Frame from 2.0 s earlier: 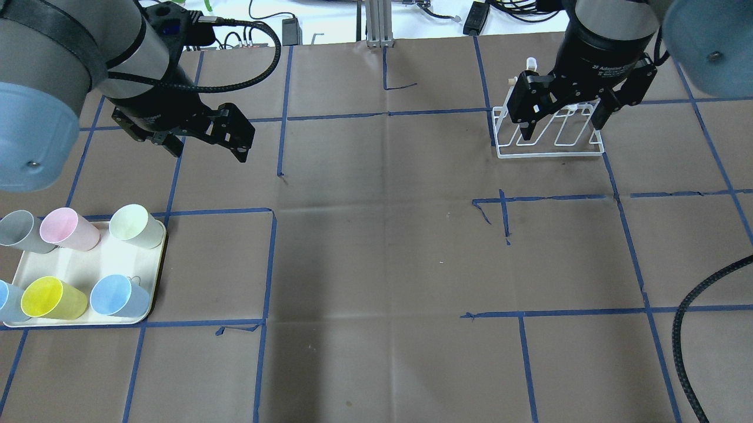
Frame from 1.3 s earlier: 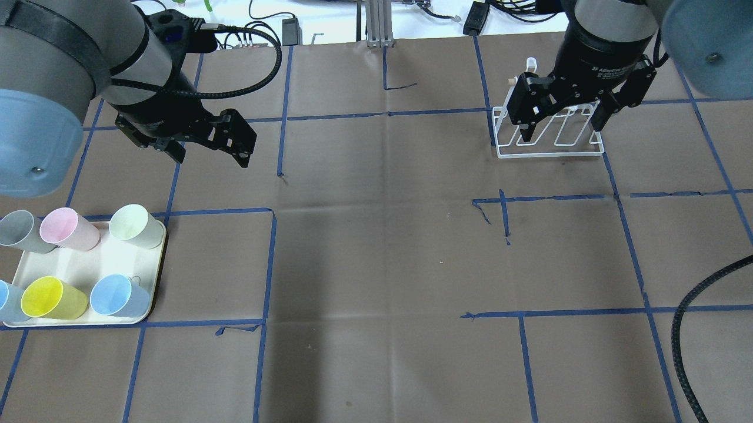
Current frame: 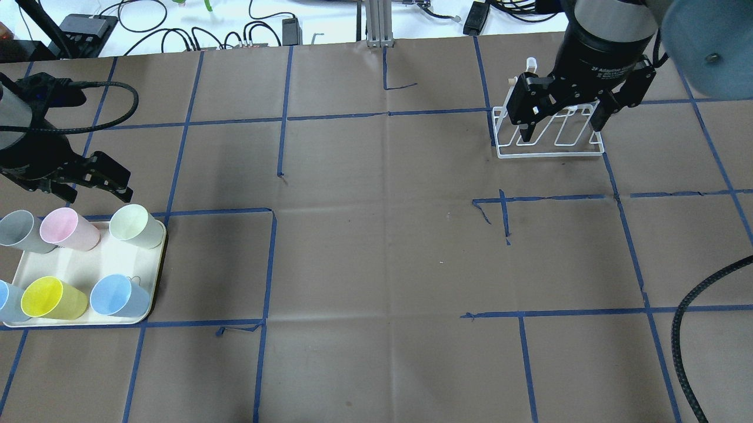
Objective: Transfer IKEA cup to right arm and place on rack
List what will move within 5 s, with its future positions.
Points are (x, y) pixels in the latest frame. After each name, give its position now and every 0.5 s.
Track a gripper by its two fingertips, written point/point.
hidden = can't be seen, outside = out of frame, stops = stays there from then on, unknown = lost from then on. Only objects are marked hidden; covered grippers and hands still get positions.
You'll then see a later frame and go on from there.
white plastic cup: (138, 227) (138, 227) (138, 227) (138, 227) (138, 228) (130, 228) (108, 210) (80, 183) (103, 135) (176, 86) (252, 60)
robot's left gripper: (78, 198)/(130, 197) (89, 210)/(137, 210) (111, 219)/(155, 218) (122, 226)/(163, 224) (125, 230)/(164, 229) (135, 231)/(149, 231) (130, 219)/(131, 219) (92, 180)/(93, 180) (106, 130)/(107, 130) (180, 82)/(181, 82) (255, 60)/(256, 60)
robot's right gripper: (526, 137)/(590, 128) (526, 137)/(590, 128) (526, 137)/(590, 128) (525, 137)/(589, 128) (525, 137)/(589, 129) (525, 137)/(589, 129) (525, 137)/(589, 129) (511, 124)/(574, 124) (457, 90)/(505, 122) (440, 42)/(469, 91) (441, 46)/(450, 102)

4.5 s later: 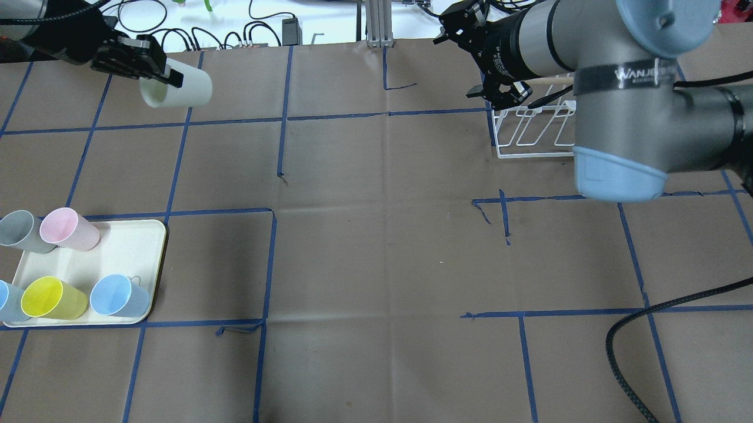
white plastic cup: (177, 86) (253, 60) (307, 75) (349, 95) (372, 101) stops
robot's left gripper: (181, 82)/(182, 82) (255, 60)/(256, 60) (312, 83)/(312, 83) (348, 117)/(349, 117) (370, 122)/(371, 122) stops
robot's right gripper: (440, 42)/(469, 91) (441, 46)/(450, 102) (429, 56)/(435, 112) (426, 55)/(431, 110) (424, 69)/(429, 121) (414, 71)/(421, 123) (401, 66)/(409, 118) (390, 62)/(400, 114) (376, 70)/(388, 120) stops

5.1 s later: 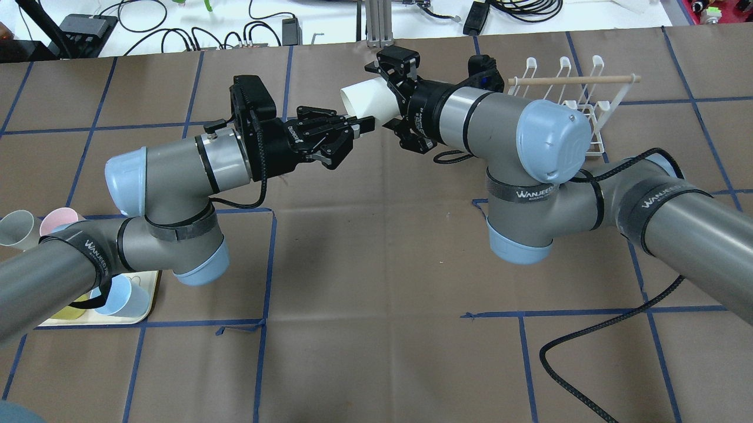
white plastic cup: (374, 101) (373, 100) (372, 100) (371, 100) (371, 101) (380, 96) (428, 68) (475, 42) (498, 40) (521, 38) (540, 39)
robot's left gripper: (373, 121)/(373, 121) (373, 120)/(373, 121) (373, 120)/(373, 120) (365, 112)/(374, 121) (352, 104)/(373, 123) (294, 85)/(319, 108) (252, 67)/(277, 82) (231, 60)/(267, 60) (230, 100)/(272, 95) (198, 137)/(249, 135) (177, 148)/(233, 147)
robot's right gripper: (371, 68)/(384, 118) (370, 65)/(382, 113) (367, 72)/(377, 109) (367, 74)/(376, 109) (367, 74)/(376, 109) (373, 69)/(383, 103) (426, 32)/(438, 63) (481, 6)/(508, 20) outside outside (530, 10)/(559, 10)

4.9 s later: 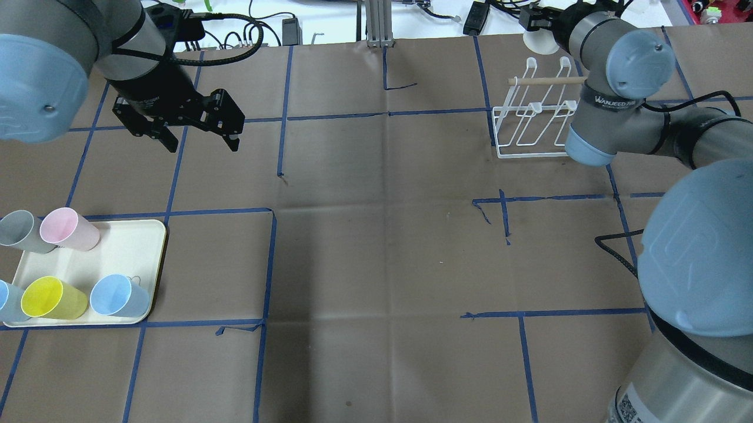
white plastic cup: (541, 36) (535, 53) (529, 69) (525, 77) (524, 76) (524, 76) (524, 76) hidden hidden (524, 76) (524, 76)
light blue plastic cup: (120, 296) (120, 296) (120, 296) (120, 296) (120, 296) (120, 296) (120, 296) (119, 296) (108, 289) (103, 255) (132, 186)
robot's left gripper: (178, 148)/(234, 147) (181, 150)/(238, 149) (158, 191)/(214, 190) (79, 247)/(132, 248) (59, 267)/(109, 268) (89, 280)/(135, 280) (109, 297)/(152, 296) (110, 302)/(149, 302) (120, 305)/(124, 305) (107, 255)/(108, 255) (95, 162)/(96, 162)
robot's right gripper: (531, 7)/(561, 7) (521, 21)/(549, 21) (520, 34)/(548, 35) (516, 27)/(557, 28) outside outside outside outside/(433, 21) (431, 8)/(436, 63) (430, 16)/(435, 70) (429, 24)/(434, 77)

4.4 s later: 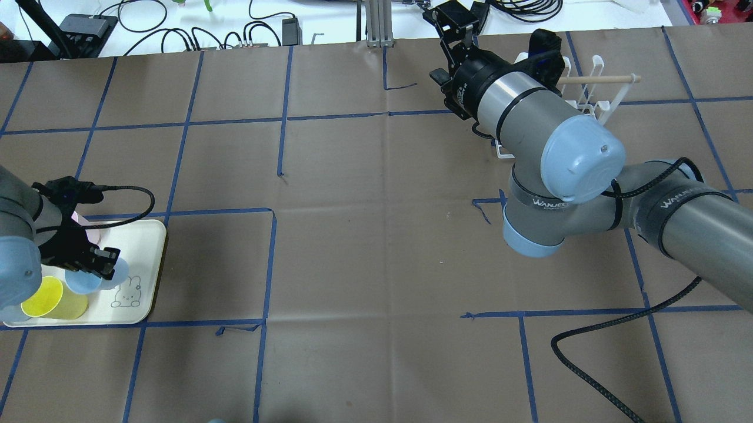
light blue plastic cup: (95, 274) (124, 205) (152, 136) (181, 67) (265, 38) (316, 60) (353, 68) (367, 69) (371, 72) (375, 75) (378, 76)
robot's left gripper: (110, 276)/(111, 276) (95, 190)/(96, 190) (116, 110)/(117, 110) (183, 66)/(184, 66) (271, 49)/(272, 49) (316, 78)/(317, 78) (353, 88)/(354, 89) (367, 90)/(368, 90) (369, 92)/(370, 92) (375, 96)/(376, 96) (379, 97)/(380, 98)
robot's right gripper: (430, 15)/(435, 69) (429, 21)/(434, 74) (429, 28)/(435, 81) (426, 43)/(433, 94) (423, 47)/(430, 98) (407, 53)/(415, 104) (400, 57)/(408, 108) (401, 53)/(408, 104) (396, 47)/(403, 98) (385, 40)/(392, 91) (382, 39)/(389, 90)

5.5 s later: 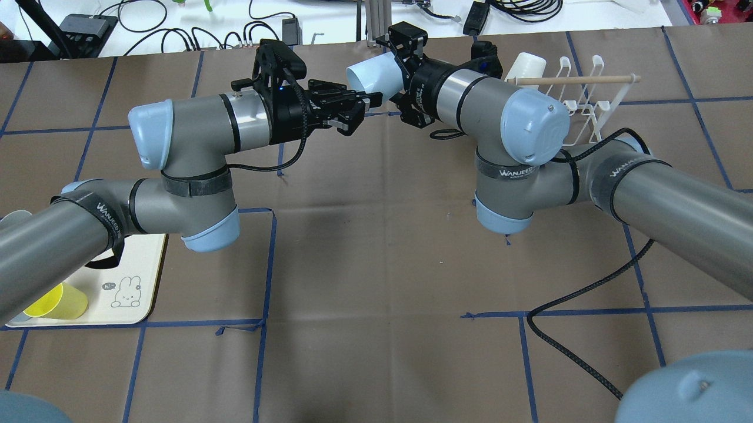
light blue plastic cup: (378, 76) (377, 76) (378, 76) (378, 77) (378, 78) (388, 72) (433, 50) (484, 45) (560, 29) (600, 19) (601, 35)
robot's left gripper: (379, 97)/(380, 98) (379, 96)/(380, 96) (379, 94)/(380, 95) (372, 88)/(385, 98) (354, 80)/(384, 101) (311, 71)/(342, 89) (259, 74)/(296, 83) (227, 86)/(270, 87) (192, 113)/(244, 118) (177, 132)/(232, 137) (174, 142)/(230, 146)
robot's right gripper: (382, 41)/(389, 91) (379, 47)/(385, 85) (378, 49)/(384, 84) (378, 51)/(383, 83) (378, 50)/(383, 82) (383, 44)/(389, 76) (432, 15)/(442, 43) (476, 9)/(500, 20) outside outside outside

